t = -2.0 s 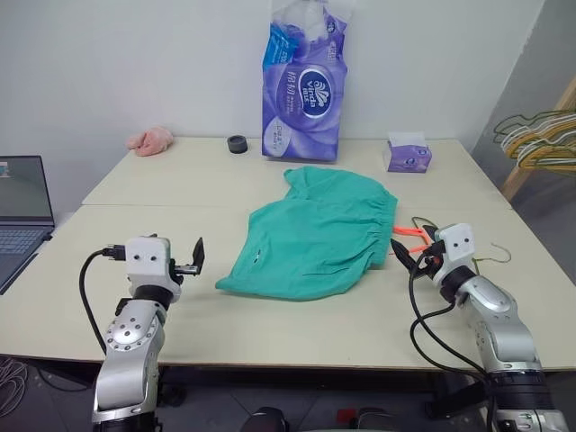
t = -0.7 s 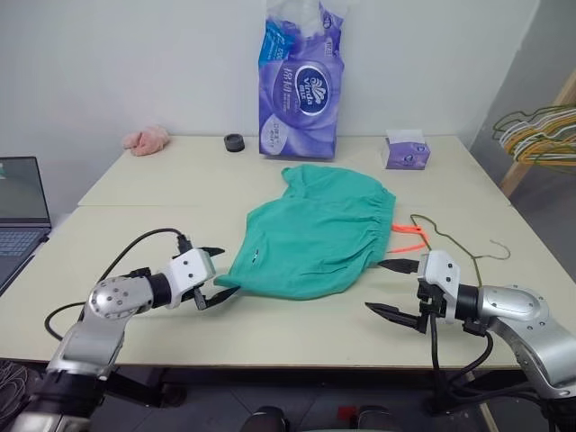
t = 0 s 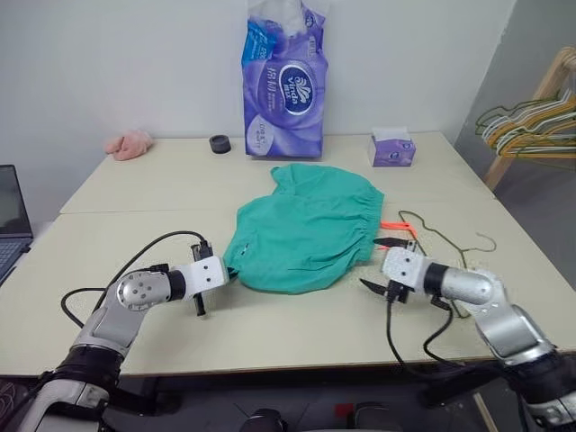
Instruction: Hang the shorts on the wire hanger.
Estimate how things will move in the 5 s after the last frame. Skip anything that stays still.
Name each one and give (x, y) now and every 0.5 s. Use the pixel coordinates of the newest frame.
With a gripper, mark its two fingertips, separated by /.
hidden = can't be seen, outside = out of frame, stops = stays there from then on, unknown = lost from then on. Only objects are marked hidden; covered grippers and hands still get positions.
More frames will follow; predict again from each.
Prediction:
green shorts with orange drawstring: (305, 229) (299, 238) (290, 257) (295, 273) (295, 282) (287, 288) (280, 293) (283, 294) (286, 292) (275, 295) (273, 296)
olive green wire hanger: (445, 255) (441, 254) (436, 253) (438, 257) (440, 259) (435, 255) (429, 252) (433, 260) (460, 240) (443, 196) (348, 213)
left gripper: (237, 270)/(238, 274) (228, 299)/(229, 303) (217, 344)/(217, 348) (224, 348)/(224, 352) (238, 330)/(240, 341) (265, 285)/(272, 310) (292, 240)/(304, 278) (292, 242)/(304, 280) (277, 212)/(297, 245) (258, 185)/(284, 208) (281, 224)/(296, 253)
right gripper: (359, 278)/(373, 240) (356, 270)/(362, 250) (355, 271)/(354, 265) (365, 298)/(361, 285) (381, 307)/(382, 283) (404, 284)/(416, 266) (427, 262)/(449, 249) (443, 273)/(447, 267) (465, 259)/(468, 255) (468, 221)/(472, 216) (377, 206)/(378, 201)

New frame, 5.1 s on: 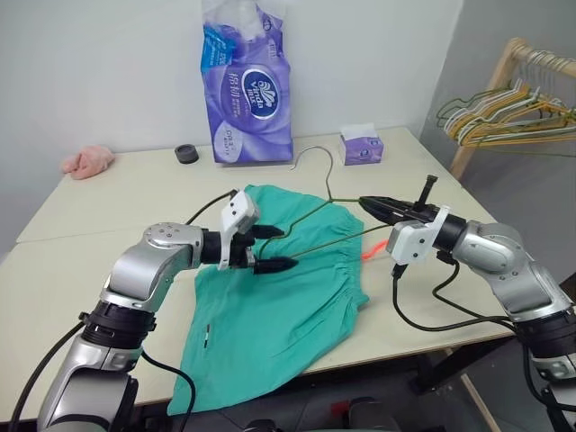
olive green wire hanger: (328, 217) (320, 223) (323, 231) (336, 241) (344, 250) (346, 254) (363, 250) (411, 256) (440, 271) (428, 276) (434, 272)
left gripper: (285, 232)/(299, 262) (291, 261)/(294, 271) (289, 265)/(291, 270) (295, 268)/(296, 272) (300, 265)/(302, 273) (303, 256)/(307, 270) (292, 229)/(299, 247) (261, 230)/(269, 246) (242, 234)/(250, 249) stops
right gripper: (358, 203)/(359, 198) (347, 208)/(347, 203) (365, 236)/(365, 220) (385, 263)/(386, 224) (388, 271)/(389, 236) (388, 273)/(389, 256) (400, 279)/(401, 274) (426, 300)/(427, 296) (443, 325)/(444, 322) (432, 330)/(433, 326) (436, 325)/(437, 321)

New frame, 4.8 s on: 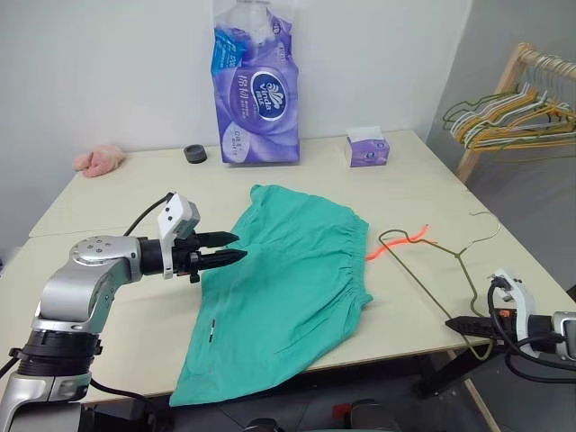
green shorts with orange drawstring: (277, 293) (275, 293) (273, 290) (273, 274) (267, 270) (261, 256) (256, 242) (254, 246) (242, 253) (237, 257) (236, 258)
olive green wire hanger: (445, 273) (418, 272) (400, 266) (404, 264) (373, 241) (356, 222) (346, 204) (322, 204) (292, 217) (283, 228) (279, 224)
left gripper: (240, 238)/(248, 253) (240, 234)/(248, 250) (233, 232)/(242, 247) (205, 229)/(215, 242) (219, 232)/(229, 247) (229, 233)/(240, 246) (239, 229)/(249, 242) (221, 162)/(237, 196) (229, 190)/(242, 230) (241, 224)/(245, 237) (241, 232)/(243, 236)
right gripper: (445, 324)/(445, 320) (423, 326)/(424, 322) (412, 318)/(413, 314) (417, 315)/(418, 311) (375, 287)/(376, 283) (348, 264)/(350, 261) (334, 247)/(336, 243) (332, 244)/(334, 240) (320, 246)/(322, 242) (319, 248)/(321, 244) (354, 253)/(360, 232)

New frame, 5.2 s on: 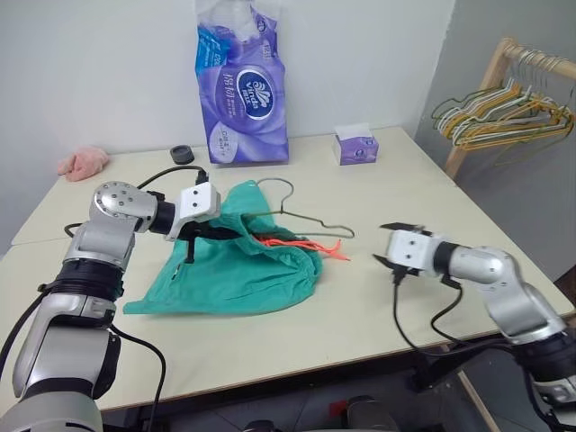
green shorts with orange drawstring: (236, 258) (230, 257) (230, 255) (234, 252) (236, 251) (232, 253) (232, 253) (238, 255) (264, 264) (275, 277) (276, 275)
olive green wire hanger: (277, 221) (271, 184) (269, 175) (267, 177) (260, 177) (257, 175) (257, 175) (259, 181) (269, 208) (277, 227) (274, 222)
left gripper: (240, 232)/(242, 237) (239, 209)/(241, 213) (242, 205)/(243, 208) (239, 207)/(240, 211) (233, 209)/(234, 212) (230, 207)/(231, 211) (231, 207)/(232, 211) (231, 213)/(232, 216) (233, 237)/(233, 240) (235, 251)/(234, 256) (235, 244)/(234, 248)
right gripper: (372, 255)/(379, 226) (333, 267)/(358, 242) (288, 275)/(314, 255) (298, 273)/(314, 258) (331, 257)/(336, 252) (327, 253)/(339, 246) (295, 266)/(318, 252) (305, 261)/(308, 257) (343, 250)/(346, 246) (355, 255)/(358, 251) (357, 257)/(359, 254)

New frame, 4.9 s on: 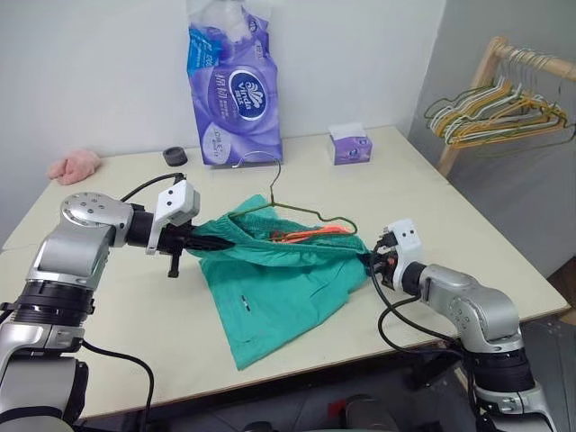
green shorts with orange drawstring: (276, 274) (277, 275) (283, 282) (287, 279) (291, 282) (291, 282) (290, 282) (291, 283) (292, 283) (294, 283) (300, 283)
olive green wire hanger: (274, 220) (275, 230) (275, 243) (281, 243) (289, 248) (292, 248) (294, 248) (298, 247) (301, 246) (304, 246) (313, 247)
left gripper: (236, 242)/(235, 246) (231, 253)/(230, 257) (232, 260)/(231, 265) (241, 261)/(240, 265) (247, 266)/(246, 270) (250, 256)/(252, 267) (252, 243)/(258, 263) (251, 233)/(261, 261) (246, 231)/(253, 250) (241, 230)/(244, 240) (237, 230)/(238, 235)
right gripper: (356, 257)/(359, 253) (358, 260)/(361, 257) (367, 265)/(369, 261) (350, 251)/(352, 247) (350, 268)/(363, 238) (349, 271)/(361, 245) (343, 272)/(349, 257) (343, 273)/(344, 267) (345, 275)/(347, 270) (348, 278)/(349, 273) (356, 281)/(358, 276)

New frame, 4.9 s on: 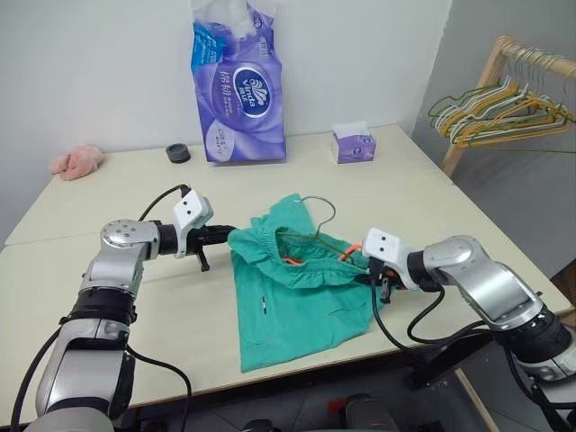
green shorts with orange drawstring: (298, 283) (308, 286) (318, 290) (333, 296) (334, 295) (336, 294) (337, 293) (338, 293) (349, 296) (386, 294) (422, 293)
olive green wire hanger: (311, 247) (321, 251) (331, 255) (344, 262) (343, 259) (343, 256) (343, 254) (346, 256) (365, 264) (428, 249) (490, 234)
left gripper: (239, 229)/(239, 234) (232, 234)/(233, 239) (225, 240)/(226, 244) (219, 245)/(220, 248) (234, 248)/(235, 262) (248, 251)/(251, 275) (262, 251)/(265, 270) (266, 253)/(267, 258) (270, 250)/(271, 256) (305, 240)/(309, 252) (340, 229)/(346, 247)
right gripper: (354, 280)/(356, 275) (365, 285)/(367, 281) (377, 290)/(379, 286) (392, 298)/(394, 293) (391, 291)/(392, 286) (389, 284)/(391, 280) (388, 280)/(390, 275) (391, 282)/(393, 278) (408, 293)/(410, 288) (448, 295)/(450, 290) (489, 296)/(491, 292)

